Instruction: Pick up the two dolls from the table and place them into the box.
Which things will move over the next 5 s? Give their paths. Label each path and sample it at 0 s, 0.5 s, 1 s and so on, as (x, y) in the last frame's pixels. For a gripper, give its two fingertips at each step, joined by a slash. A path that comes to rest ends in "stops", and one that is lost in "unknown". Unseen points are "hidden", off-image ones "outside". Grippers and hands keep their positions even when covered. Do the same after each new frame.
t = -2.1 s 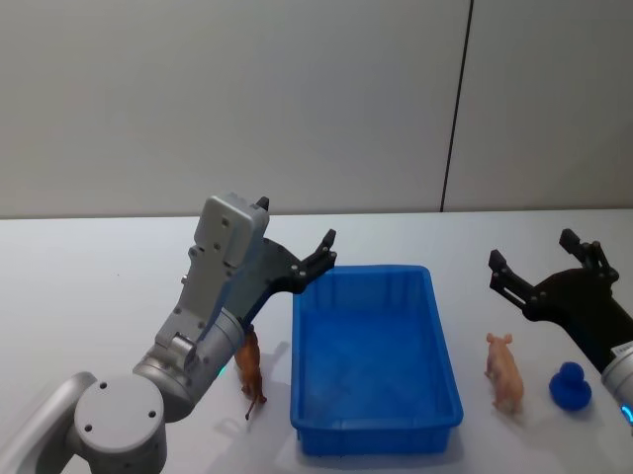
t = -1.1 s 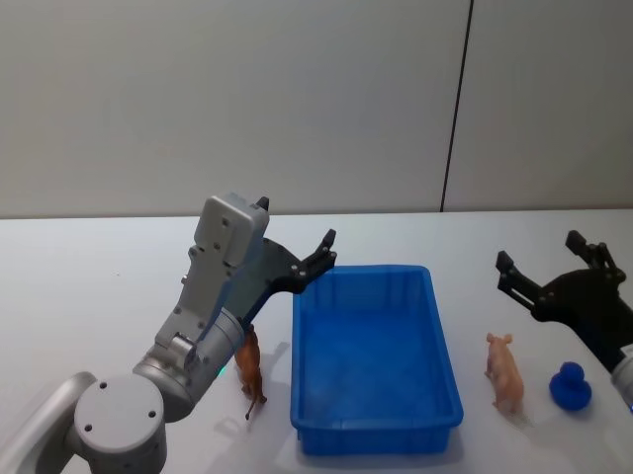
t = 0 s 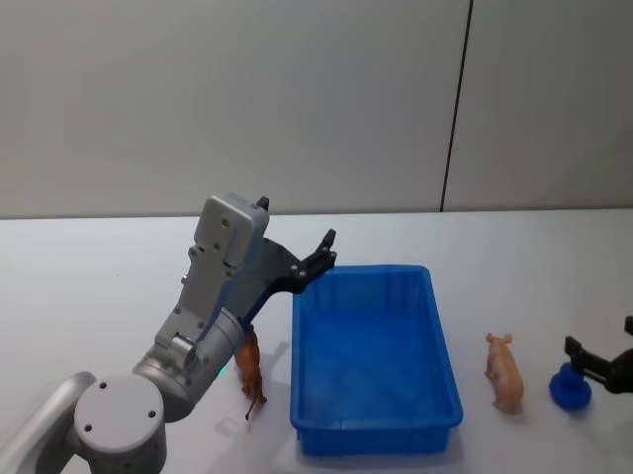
blue rubber duck toy: (570, 387) (570, 387) (570, 387) (567, 385) (551, 356) (525, 309) (471, 289) (408, 323) (378, 347) (364, 345) (363, 345)
right gripper: (570, 340)/(629, 320) (562, 370)/(618, 350) (548, 392)/(600, 372) (554, 394)/(588, 378) (542, 368)/(568, 354) (518, 322)/(543, 309) (464, 302)/(487, 289) (410, 309)/(439, 286) (415, 318)/(455, 289) (450, 324)/(499, 295) (474, 354)/(525, 328)

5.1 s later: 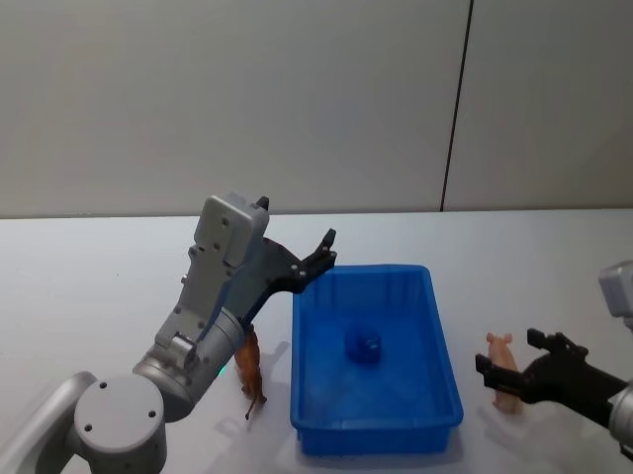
pink toy pig: (504, 373) (504, 373) (504, 373) (502, 371) (483, 335) (465, 298) (424, 324) (369, 391) (358, 405) stops
left gripper: (264, 199)/(332, 232) (264, 199)/(332, 232) (264, 199)/(332, 232) (264, 199)/(332, 232) (264, 199)/(332, 232) (264, 199)/(332, 232) (264, 199)/(332, 232) (264, 199)/(332, 232) (264, 201)/(332, 234) (263, 202)/(331, 236) (253, 217)/(321, 250)
right gripper: (479, 360)/(530, 335) (483, 389)/(535, 365) (475, 397)/(521, 376) (484, 386)/(519, 377) (468, 353)/(503, 343) (451, 320)/(487, 309) (424, 309)/(462, 291) (389, 313)/(431, 285) (414, 316)/(460, 286) (454, 318)/(504, 289) (483, 321)/(535, 291)

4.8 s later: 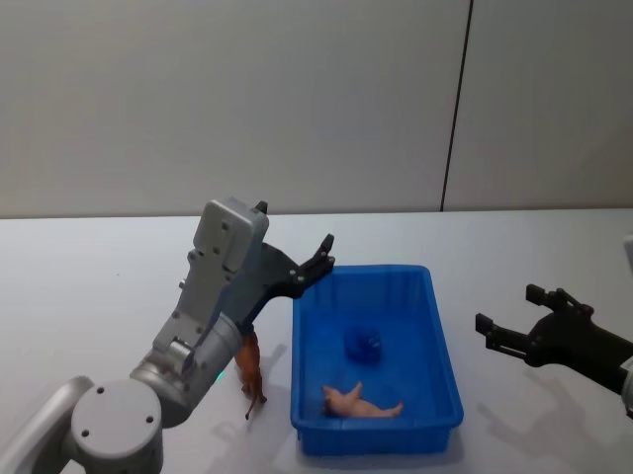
brown toy lion: (248, 361) (248, 361) (248, 361) (248, 361) (248, 361) (248, 361) (248, 361) (247, 356) (251, 336) (248, 289) (266, 287)
left gripper: (263, 203)/(330, 237) (237, 247)/(304, 277) (215, 297)/(280, 323) (208, 323)/(271, 350) (210, 333)/(272, 359) (212, 344)/(272, 369) (219, 348)/(273, 372) (228, 351)/(265, 363) (234, 338)/(257, 350) (229, 291)/(253, 304) (243, 264)/(276, 280)
right gripper: (479, 320)/(530, 290) (487, 322)/(539, 292) stops

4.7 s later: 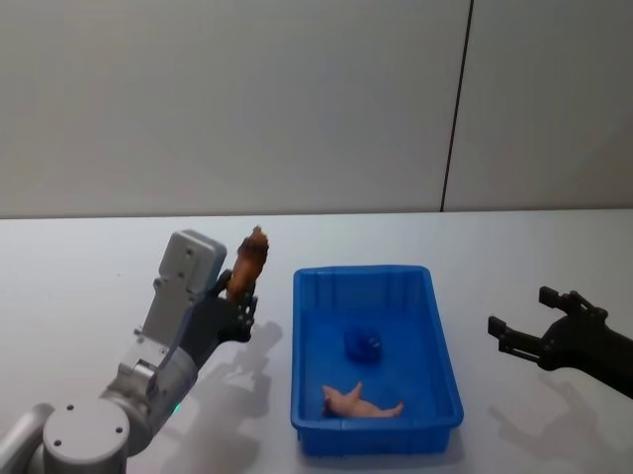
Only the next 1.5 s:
blue rubber duck toy: (363, 345) (368, 346) (373, 348) (377, 350)
brown toy lion: (246, 270) (278, 299) (311, 328) (336, 352)
left gripper: (228, 273)/(252, 285) (253, 259)/(292, 277) (279, 245)/(333, 268) (300, 234)/(365, 262)

